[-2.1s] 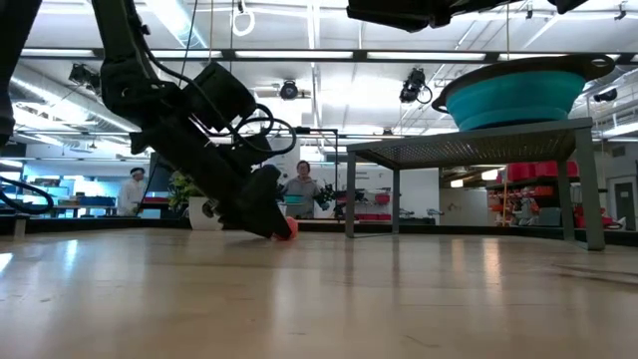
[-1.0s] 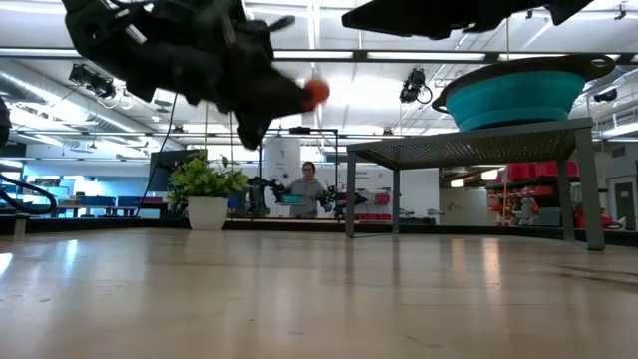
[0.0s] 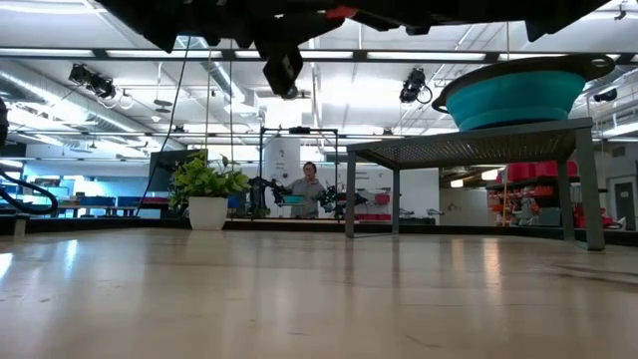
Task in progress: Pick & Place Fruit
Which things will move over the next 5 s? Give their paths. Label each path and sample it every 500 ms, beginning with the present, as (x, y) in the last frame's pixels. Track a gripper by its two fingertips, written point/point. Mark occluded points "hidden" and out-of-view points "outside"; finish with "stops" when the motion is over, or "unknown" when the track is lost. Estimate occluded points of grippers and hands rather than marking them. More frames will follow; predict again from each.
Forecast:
red fruit: (339, 7) (341, 7) (340, 3) (339, 1) (339, 0) hidden (367, 7) (417, 15) (471, 32) (482, 59) hidden
robot's left gripper: (343, 21)/(340, 6) (343, 27)/(340, 12) (343, 12)/outside (343, 11)/outside (345, 21)/outside (343, 31)/outside (322, 50)/outside (314, 38)/outside (314, 40)/outside (312, 45)/outside (311, 49)/(312, 4)
robot's right gripper: outside outside outside outside outside outside outside outside/(409, 6) (465, 28)/(467, 34) (471, 56)/(479, 61) (460, 9)/(458, 34)

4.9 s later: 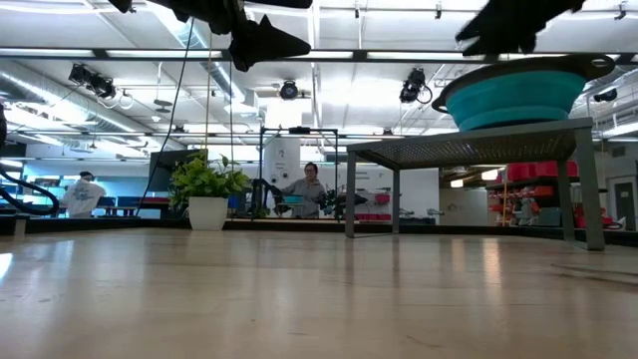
teal colander bowl: (520, 92) (518, 92) (506, 92) (513, 94) stops
robot's left gripper: (311, 49)/(312, 4) (315, 38)/outside (319, 26)/outside (318, 29)/outside (319, 28)/outside (320, 24)/outside (323, 12)/outside (322, 15)/outside (320, 22)/outside (320, 25)/outside (322, 13)/outside
robot's right gripper: (458, 31)/(465, 47) (529, 5)/(495, 51) outside/(497, 13) outside/(547, 7) outside outside outside outside outside outside outside

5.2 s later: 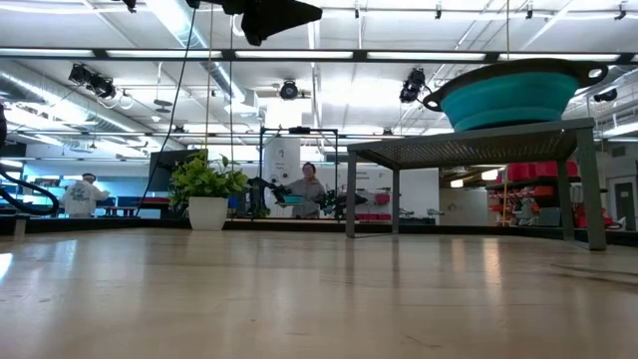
robot's left gripper: (322, 13)/outside (323, 12)/outside (323, 12)/outside (323, 13)/outside (323, 13)/outside (323, 13)/outside (321, 17)/outside (320, 21)/outside (321, 17)/outside outside outside
robot's right gripper: outside outside outside outside outside outside outside outside (629, 66)/(626, 70) outside outside

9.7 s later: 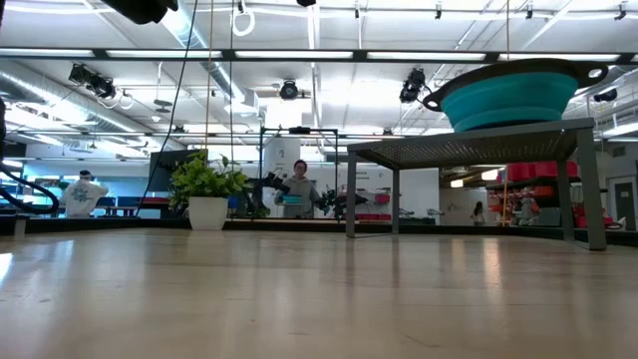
flat silvery packet: hidden hidden (383, 4) (379, 28) (369, 39) (370, 39) (387, 67) (397, 96) (398, 108) (399, 115) (395, 136)
robot's left gripper: outside outside outside (382, 28)/(385, 24) (369, 51)/(372, 47) (370, 52)/(374, 48) (384, 70)/(388, 67) (391, 107)/(395, 105) (391, 119)/(395, 117) (392, 121)/(397, 119) (392, 137)/(396, 136)

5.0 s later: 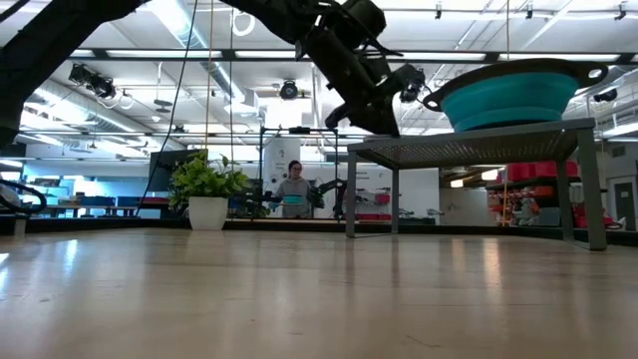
flat silvery packet: (395, 136) (395, 137) (395, 138) (393, 138) (390, 139) (387, 139) stops
robot's left gripper: (392, 137)/(396, 136) (393, 142)/(397, 140) (389, 142)/(397, 139) (387, 131)/(396, 127) (373, 142)/(381, 140) (375, 138)/(387, 134) (360, 138)/(370, 137) (362, 138)/(373, 136) stops

